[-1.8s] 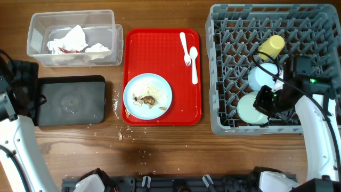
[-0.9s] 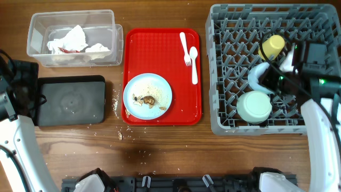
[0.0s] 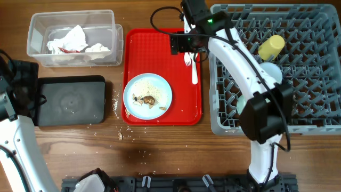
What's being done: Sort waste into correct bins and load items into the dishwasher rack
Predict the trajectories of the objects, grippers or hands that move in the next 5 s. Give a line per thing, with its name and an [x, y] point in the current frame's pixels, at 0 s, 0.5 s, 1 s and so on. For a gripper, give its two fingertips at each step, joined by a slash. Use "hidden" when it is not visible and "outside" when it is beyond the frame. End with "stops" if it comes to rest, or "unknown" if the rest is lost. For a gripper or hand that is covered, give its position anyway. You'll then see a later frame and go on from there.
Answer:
white plastic spoon: [194, 65] [194, 65] [193, 66] [191, 66] [190, 67] [220, 39] [223, 51] [219, 72] stops
robot's right gripper: [173, 48]/[196, 47] [183, 60]/[197, 60] [185, 66]/[197, 66] [186, 71]/[193, 71] [189, 73]/[192, 73] [221, 35]/[225, 36] [225, 61]/[228, 61] [220, 67]/[230, 68] [184, 44]/[201, 46] [171, 46]/[187, 49] [176, 50]/[187, 52]

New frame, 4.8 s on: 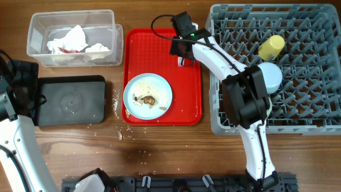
white plastic fork: [182, 49] [183, 50] [204, 42] [227, 58] [223, 75] [224, 82] [225, 90] stops
robot's left gripper: [25, 101]/[28, 68] [25, 101]/[28, 68] [25, 101]/[28, 68] [25, 101]/[28, 68] [25, 101]/[28, 68] [25, 101]/[28, 68] [25, 101]/[28, 68] [25, 101]/[28, 68] [26, 100]/[29, 68] [96, 103]/[107, 75] [155, 97]/[178, 89]
robot's right gripper: [175, 49]/[187, 52] [182, 51]/[185, 52] [195, 39]/[197, 39] [223, 64]/[226, 64] [221, 78]/[225, 78] [215, 79]/[233, 80] [264, 52]/[292, 67] [291, 53]/[317, 74] stops

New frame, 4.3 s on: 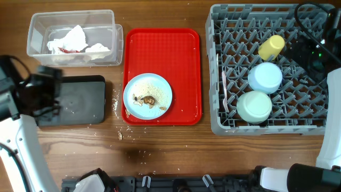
light blue plate: [148, 97] [148, 97] [148, 97] [148, 97] [148, 97] [149, 97] [149, 98] [148, 100] [136, 95] [117, 85] [92, 77]
rice and food scraps: [148, 97] [148, 97] [148, 97] [148, 97] [148, 97] [150, 97] [150, 99] [148, 100] [136, 96] [115, 89] [88, 87]
robot's left gripper: [64, 105]/[68, 74] [143, 99]/[168, 85] [158, 97]/[177, 92] [165, 95]/[178, 92] [168, 97]/[176, 96] [173, 98]/[177, 97] [173, 98]/[173, 97] [170, 98]/[170, 98] [165, 96]/[165, 96] [154, 86]/[154, 86] [111, 58]/[111, 58]

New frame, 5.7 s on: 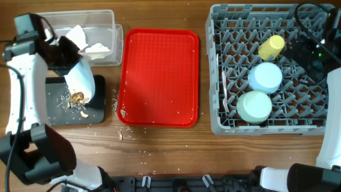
light blue plate: [79, 80] [75, 79] [71, 78] [77, 77] [124, 77] [161, 78] [167, 81] [170, 82] [171, 80] [172, 71] [184, 57]
rice and food scraps: [77, 98] [74, 100] [71, 103] stops
robot's left gripper: [82, 57]/[82, 57] [56, 60]/[56, 60] [46, 59]/[46, 59] [55, 63]/[55, 63] [118, 64]/[118, 64] [179, 72]/[180, 71] [119, 64]/[145, 52] [58, 84]/[77, 61] stops
robot's right gripper: [291, 53]/[317, 73] [291, 53]/[317, 73] [291, 53]/[317, 73] [291, 53]/[317, 73] [291, 53]/[317, 73] [291, 53]/[317, 73] [269, 45]/[290, 66] [185, 63]/[211, 61] [183, 72]/[198, 68] [188, 75]/[189, 74] [210, 44]/[210, 44]

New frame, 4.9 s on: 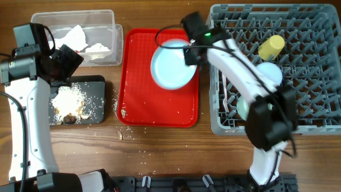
light blue plate: [174, 64] [225, 30] [231, 22] [225, 23] stops
robot's right gripper: [197, 57]/[198, 57] [269, 26]/[269, 26] [262, 22]/[263, 22] [237, 23]/[245, 23] [245, 34]/[274, 41] [231, 84]/[262, 90] [216, 75]/[245, 70] [225, 99]/[252, 91] [238, 99]/[264, 96] [245, 99]/[276, 96] [245, 99]/[276, 96]

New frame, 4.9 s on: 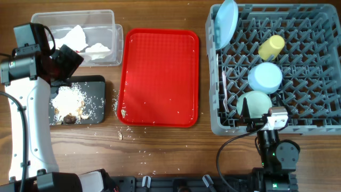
robot's left gripper: [58, 85]/[77, 61] [58, 85]/[77, 61] [58, 85]/[76, 61] [39, 94]/[59, 66] [53, 106]/[81, 89] [76, 105]/[104, 99] [77, 103]/[105, 98] [82, 101]/[109, 98] [91, 103]/[117, 101] stops

